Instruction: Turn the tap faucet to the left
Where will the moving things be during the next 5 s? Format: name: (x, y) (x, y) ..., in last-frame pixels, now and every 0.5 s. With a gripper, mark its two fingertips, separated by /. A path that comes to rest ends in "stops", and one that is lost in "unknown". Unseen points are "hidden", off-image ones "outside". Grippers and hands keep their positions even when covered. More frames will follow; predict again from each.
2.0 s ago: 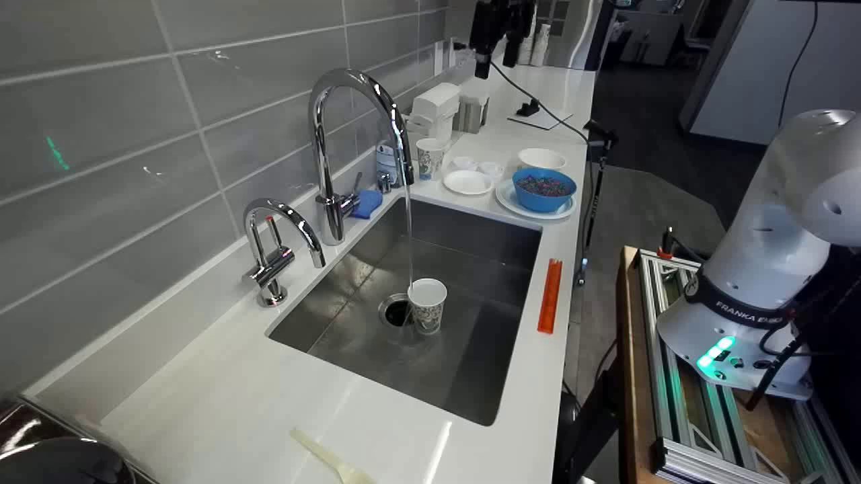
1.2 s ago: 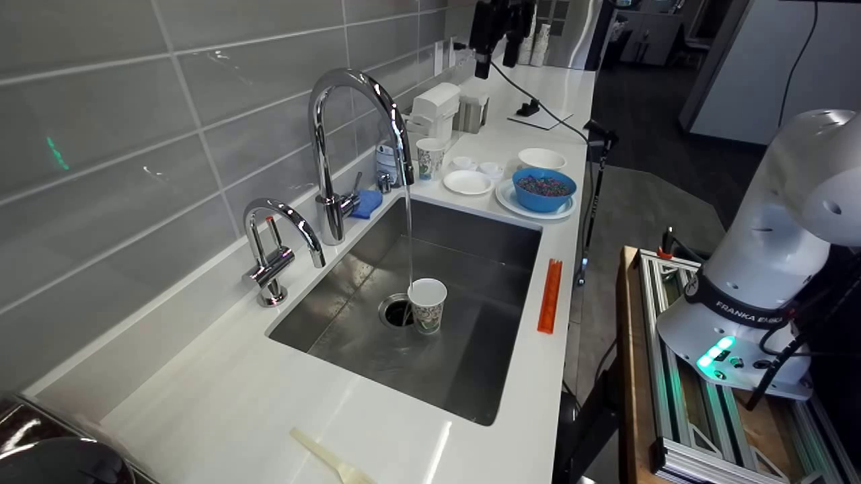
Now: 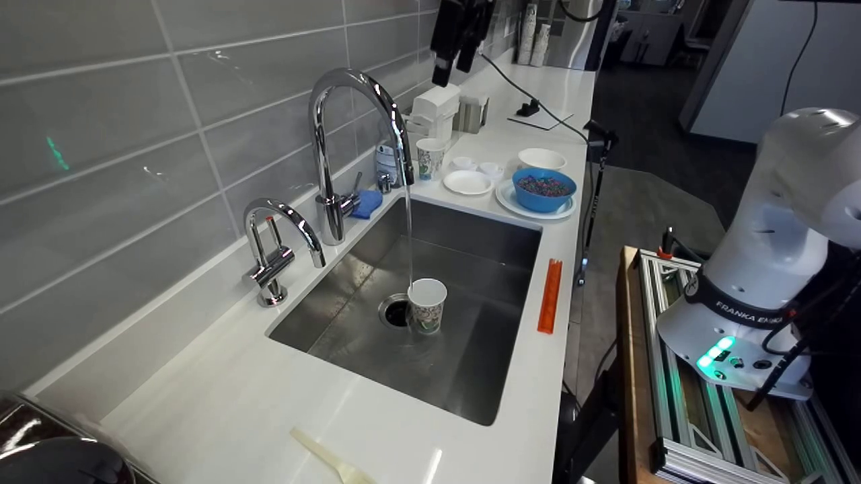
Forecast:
gripper: (462, 69)/(441, 83) (453, 73)/(435, 89) (448, 85)/(428, 102) (433, 94)/(409, 110) (432, 105)/(409, 121) (429, 112)/(403, 129) (425, 124)/(399, 140) (416, 137)/(405, 144) (421, 123)/(398, 135) (414, 127)/(391, 143) (404, 138)/(394, 145)

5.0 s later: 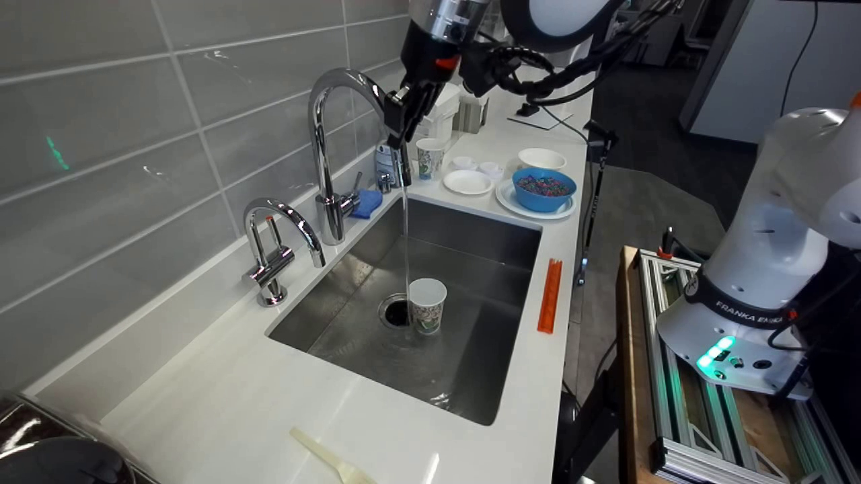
gripper: (404, 138)/(394, 145) (404, 137)/(394, 144) (413, 133)/(402, 139) (420, 127)/(410, 133) (421, 126)/(411, 132) (415, 130)/(405, 136) (406, 135)/(395, 141) (394, 140)/(384, 146) (387, 142)/(378, 149) stops

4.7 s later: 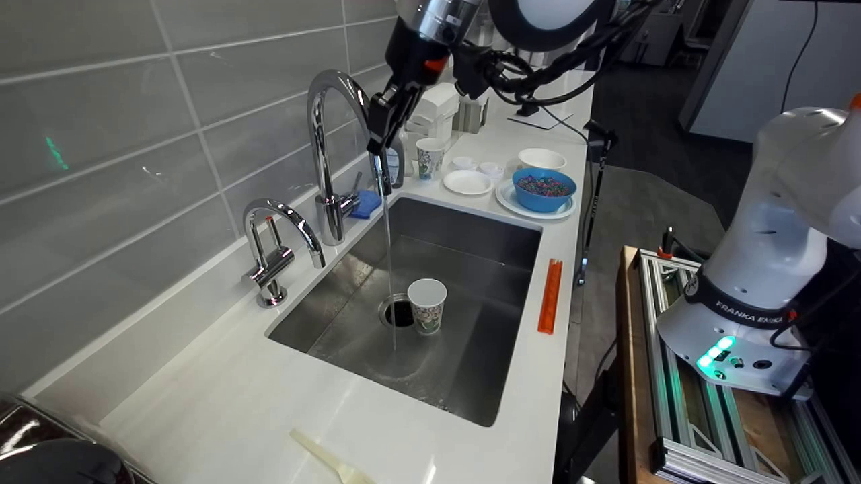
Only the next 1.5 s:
gripper: (383, 144)/(374, 151) (382, 143)/(371, 153) (395, 127)/(378, 151) (422, 122)/(410, 146)

